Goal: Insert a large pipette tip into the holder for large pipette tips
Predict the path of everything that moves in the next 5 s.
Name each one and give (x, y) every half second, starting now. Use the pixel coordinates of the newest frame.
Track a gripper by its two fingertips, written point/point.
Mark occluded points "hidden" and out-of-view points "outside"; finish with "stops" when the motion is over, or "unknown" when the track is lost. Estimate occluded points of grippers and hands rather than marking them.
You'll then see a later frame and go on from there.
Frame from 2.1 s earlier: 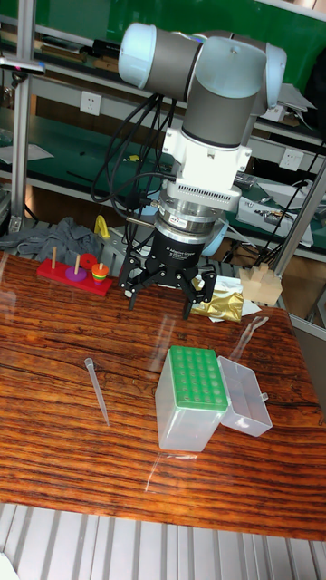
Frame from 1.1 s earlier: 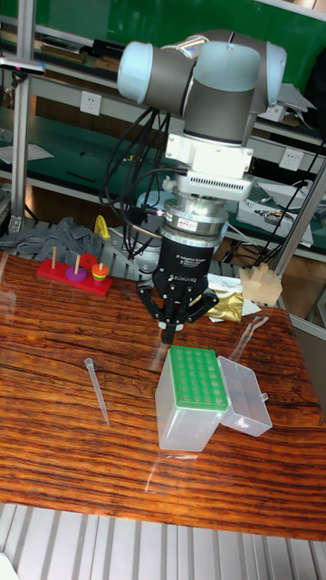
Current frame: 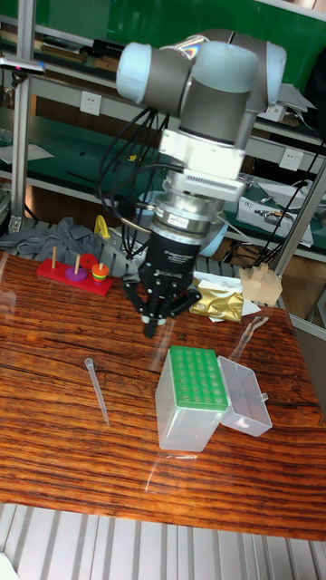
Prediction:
black two-finger gripper: (147, 336)/(151, 337) (138, 325)/(143, 326) (142, 321)/(147, 321) (145, 316)/(150, 317) (145, 313)/(150, 315) (152, 317)/(157, 318) (169, 329)/(174, 330) (183, 339)/(189, 340) (188, 340)/(194, 341) (194, 342)/(199, 342) (191, 340)/(196, 341)

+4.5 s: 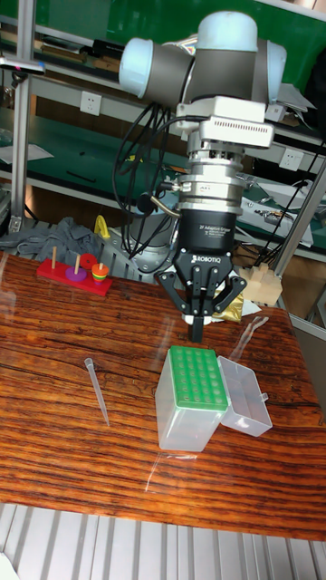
black two-finger gripper: (194, 342)/(199, 342) (191, 340)/(196, 341) (188, 339)/(194, 340) (169, 330)/(175, 330) (143, 316)/(148, 316) (131, 302)/(135, 302) (125, 299)/(130, 299) (120, 298)/(125, 298) (112, 296)/(116, 296) (111, 297)/(116, 297) (98, 314)/(103, 314)

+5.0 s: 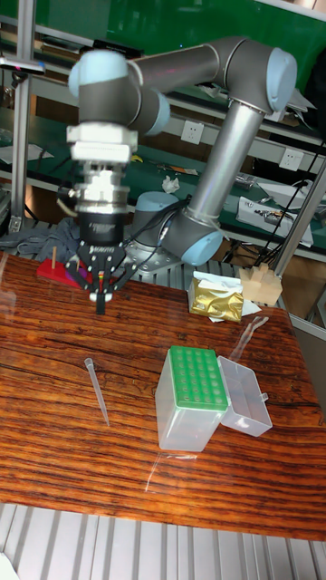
black two-finger gripper: (98, 314)/(103, 314) (94, 325)/(98, 325) (89, 336)/(93, 336) (85, 345)/(89, 345) (85, 345)/(89, 345) (88, 353)/(92, 353) (94, 364)/(98, 364) (101, 378)/(105, 377) (99, 380)/(103, 380) (95, 379)/(99, 379) (98, 376)/(102, 376)

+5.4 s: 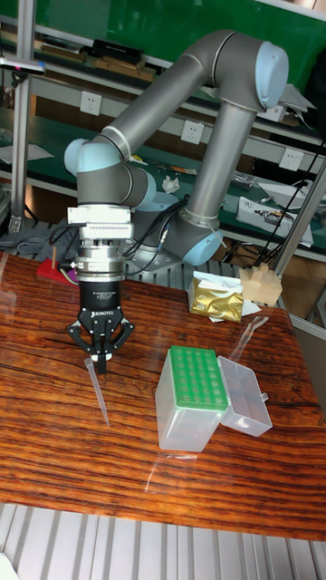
black two-finger gripper: (100, 374)/(104, 374) (96, 370)/(100, 370) (94, 367)/(98, 367) (93, 365)/(97, 364) (91, 362)/(96, 361) (89, 360)/(93, 359) (87, 358)/(91, 358) (93, 360)/(97, 360) (95, 364)/(99, 363) (92, 366)/(97, 366) (89, 367)/(100, 365)

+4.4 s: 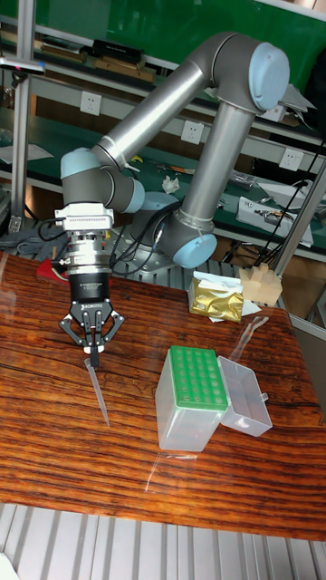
large clear pipette tip: (97, 389) (97, 389) (98, 389) (98, 389) (98, 389) (97, 389) (97, 389) (96, 390) (93, 390) (91, 391) (88, 390)
black two-finger gripper: (93, 366)/(97, 366) (90, 367)/(100, 365) (87, 367)/(103, 364) (84, 367)/(106, 363) (81, 367)/(100, 364) (81, 368)/(97, 366) (83, 369)/(96, 368) (84, 371)/(95, 370) (84, 372)/(94, 371) (83, 373)/(92, 372) (82, 372)/(91, 372)

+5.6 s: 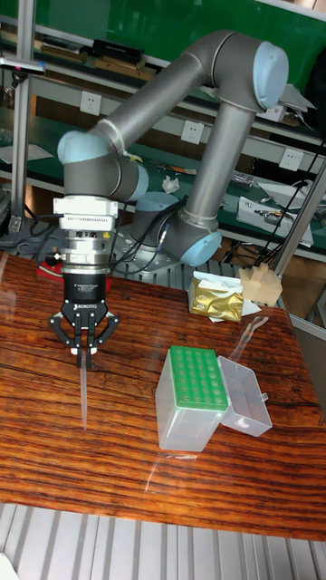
large clear pipette tip: (84, 387) (84, 380) (77, 363) (69, 344) (64, 332) (65, 332) (64, 329) (64, 326) (64, 322) (66, 319) (68, 315)
black two-finger gripper: (79, 367)/(89, 368) (80, 360)/(89, 360) (75, 343)/(84, 344) (68, 324)/(77, 326) (64, 313)/(73, 315) (65, 313)/(74, 315) (65, 310)/(74, 312) (65, 306)/(74, 309) (65, 303)/(75, 305) (66, 299)/(75, 301) (67, 295)/(76, 297)

